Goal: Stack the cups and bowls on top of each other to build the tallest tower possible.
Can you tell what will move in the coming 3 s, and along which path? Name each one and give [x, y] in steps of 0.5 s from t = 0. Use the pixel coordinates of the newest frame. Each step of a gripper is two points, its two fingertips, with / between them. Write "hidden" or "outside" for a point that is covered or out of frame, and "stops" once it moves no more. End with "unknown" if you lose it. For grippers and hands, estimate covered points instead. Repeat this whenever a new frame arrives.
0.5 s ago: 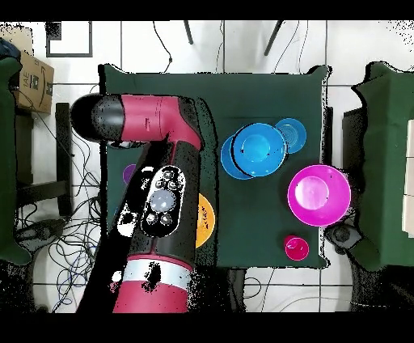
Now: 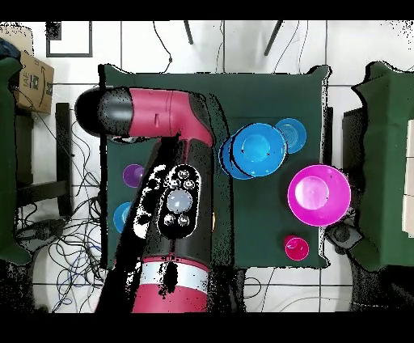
gripper: [151, 114]/[164, 122] [158, 101]/[171, 111] [153, 101]/[167, 110] [149, 107]/[162, 115] [149, 113]/[162, 121] [149, 115]/[163, 123] [153, 116]/[166, 123]

